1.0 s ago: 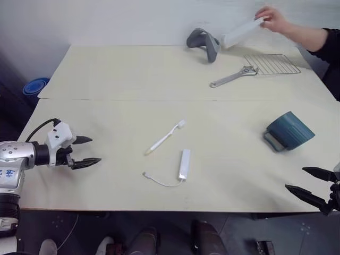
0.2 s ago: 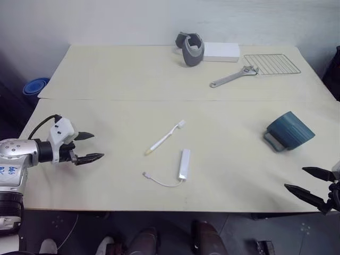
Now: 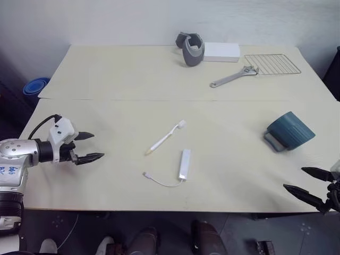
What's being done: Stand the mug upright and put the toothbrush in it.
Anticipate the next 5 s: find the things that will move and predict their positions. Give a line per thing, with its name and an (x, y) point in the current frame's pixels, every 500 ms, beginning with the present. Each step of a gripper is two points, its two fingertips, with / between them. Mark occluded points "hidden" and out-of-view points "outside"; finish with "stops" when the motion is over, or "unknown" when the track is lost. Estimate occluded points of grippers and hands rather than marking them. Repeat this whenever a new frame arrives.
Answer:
white USB hub with cable: (180, 168) (180, 168) (180, 168) (178, 168) (177, 168) (176, 168) (194, 165) (246, 154) (312, 152) (323, 154) (318, 152)
left gripper: (95, 135)/(104, 154) (96, 136)/(106, 155) (97, 137)/(107, 156) (126, 137)/(125, 163) (126, 138)/(123, 165) (125, 135)/(122, 162) (132, 132)/(129, 158) (150, 129)/(148, 156) (174, 129)/(171, 157) (181, 130)/(177, 159) (176, 127)/(173, 156)
right gripper: (301, 168)/(283, 184) (300, 169)/(282, 185) (301, 169)/(284, 185) (222, 155)/(205, 170) (190, 160)/(176, 168) (186, 166)/(171, 170) (199, 162)/(189, 166) (251, 152)/(242, 156) (316, 148)/(308, 151) (326, 140)/(314, 143) (296, 128)/(286, 133)

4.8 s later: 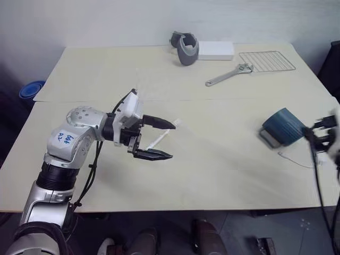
teal mug: (284, 128) (287, 129) (286, 126) (262, 126) (233, 127) (209, 126) (215, 126) (218, 126) (218, 126) (220, 126) (224, 127)
white toothbrush: (162, 137) (164, 137) (163, 137) (161, 137) (160, 137) (158, 138) (164, 137) (167, 136) (166, 136) (182, 80) (213, 45)
white USB hub with cable: (317, 152) (320, 152) (318, 152) (315, 151) (312, 150) (309, 149) (316, 154) (321, 156) (320, 155) (323, 157) (328, 159)
white rectangular box: (215, 50) (218, 50) (216, 50) (214, 50) (212, 50) (209, 50) (217, 51) (222, 51) (221, 50) (224, 51) (229, 52)
gray neck brace: (185, 48) (188, 47) (187, 47) (185, 47) (183, 47) (180, 47) (188, 48) (193, 47) (192, 47) (195, 47) (200, 47)
left gripper: (176, 128)/(173, 156) (176, 126)/(174, 155) (175, 124)/(174, 152) (164, 119)/(165, 146) (151, 113)/(154, 139) (144, 111)/(149, 135) (153, 115)/(163, 131) (164, 125)/(176, 137) (163, 137)/(171, 136) (182, 77)/(187, 77) (217, 43)/(218, 45)
right gripper: (313, 125)/(302, 129) (271, 132)/(261, 140) (270, 131)/(262, 137) (246, 133)/(237, 138) (216, 135)/(206, 140) (195, 137)/(182, 145) (225, 134)/(207, 157) (235, 123)/(217, 151) (240, 125)/(222, 151) (250, 128)/(230, 150) (258, 130)/(235, 149)

